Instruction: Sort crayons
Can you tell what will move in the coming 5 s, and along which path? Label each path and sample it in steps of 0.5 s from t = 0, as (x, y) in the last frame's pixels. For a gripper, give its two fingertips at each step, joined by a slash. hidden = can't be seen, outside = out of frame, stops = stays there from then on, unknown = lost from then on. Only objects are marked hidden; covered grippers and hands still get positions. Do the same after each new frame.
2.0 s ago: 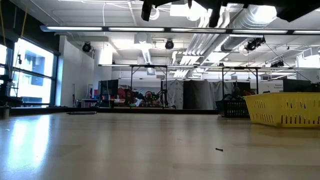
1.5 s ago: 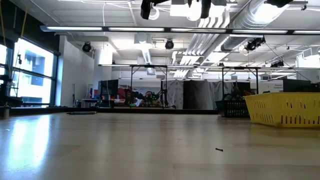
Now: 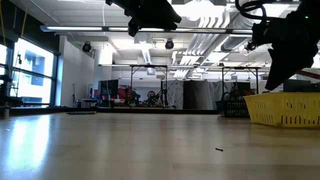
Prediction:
red-orange crayon: (307, 75) (310, 84) (311, 89) hidden hidden hidden hidden hidden hidden hidden hidden
robot's left gripper: (177, 27)/(180, 22) (176, 27)/(180, 21) (176, 26)/(180, 21) (151, 58)/(153, 56) (95, 89)/(97, 90) (89, 96)/(92, 97) (70, 107)/(73, 108) (79, 109)/(81, 110) (78, 109)/(81, 110) (77, 116)/(80, 117) (77, 115)/(78, 115)
robot's right gripper: (268, 89)/(268, 89) (276, 103)/(276, 103) (279, 105)/(280, 105) (276, 99)/(277, 99) (250, 55)/(251, 58) (250, 50)/(251, 54) (249, 50)/(250, 54) (248, 50)/(248, 54) stops

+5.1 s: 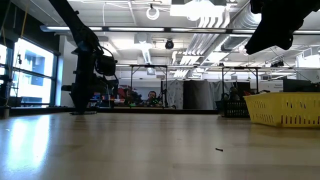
dark blue crayon: (82, 114) (89, 105) (127, 62) (166, 18) hidden hidden hidden hidden hidden (238, 17) hidden
robot's left gripper: (77, 115)/(77, 115) (87, 106)/(87, 106) (137, 71)/(137, 71) (172, 18)/(172, 18) outside outside outside outside outside (192, 2)/outside (186, 16)/(189, 9)
robot's right gripper: (247, 49)/(248, 53) (249, 44)/(250, 48) (246, 41)/(247, 45) (227, 21)/(229, 25) outside outside outside outside outside (208, 2)/(208, 2) (295, 29)/(295, 29)

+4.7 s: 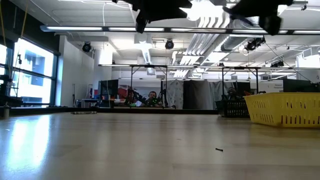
gray crayon: (84, 113) (84, 113) (84, 113) (84, 113) (84, 113) (84, 113) (84, 113) (84, 113) (84, 113) (84, 113) (89, 107)
robot's left gripper: (188, 15)/(191, 8) (185, 13)/(189, 6) (183, 7)/outside (183, 2)/outside (174, 23)/(177, 17) (105, 87)/(107, 89) (85, 96)/(87, 98) (87, 101)/(89, 102) (80, 111)/(82, 112) (78, 116)/(80, 116) (78, 112)/(78, 112)
robot's right gripper: (230, 14)/(230, 14) outside outside outside outside outside (272, 3)/(270, 9) (265, 10)/(262, 14) (256, 15)/(254, 18) (252, 18)/(251, 21) (260, 21)/(259, 23)

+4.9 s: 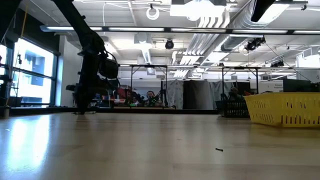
gray crayon: (84, 113) (107, 82) (130, 52) (153, 21) (176, 12) (190, 4) (191, 2) (192, 1) (191, 1) (187, 3) (187, 5)
robot's left gripper: (79, 114)/(79, 114) (110, 85)/(110, 85) (147, 32)/(147, 32) (152, 26)/(152, 26) (184, 10)/(184, 10) (191, 5)/(191, 5) (191, 1)/(191, 1) stops
robot's right gripper: (256, 19)/(255, 22) (258, 21)/(256, 22) (244, 36)/(246, 34) (217, 34)/(221, 38) (203, 14)/(204, 22) outside outside outside outside outside outside

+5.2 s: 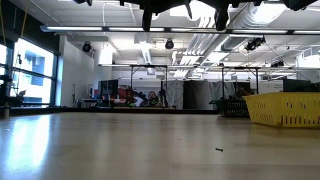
robot's right gripper: outside outside (180, 4)/(180, 4) (178, 5)/(178, 5) (178, 4)/(178, 4) (178, 5)/(178, 5) (178, 6)/(178, 6) (178, 7)/(178, 7) (179, 8)/(179, 8) (185, 5)/(185, 5) (185, 6)/(185, 6)

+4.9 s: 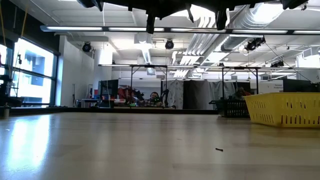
gray crayon: (189, 10) (188, 10) (187, 11) (187, 11) (189, 24) (197, 85) (194, 123) stops
robot's left gripper: (193, 1)/(193, 1) (193, 1)/(193, 1) (192, 3)/(192, 3) (192, 3)/(192, 3) (192, 3)/(192, 3) (192, 2)/(192, 2) (187, 25)/(187, 25) (166, 41)/(166, 39) (157, 36)/(158, 28) (143, 41)/(143, 33) (99, 52)/(95, 44)
robot's right gripper: (185, 5)/(185, 5) (184, 7)/(184, 7) (184, 9)/(184, 9) (184, 9)/(184, 9) (184, 10)/(184, 10) (187, 16)/(187, 16) (193, 38)/(193, 38) (211, 51)/(211, 53) (221, 61)/(221, 70) (214, 93)/(209, 92) (204, 117)/(197, 112)

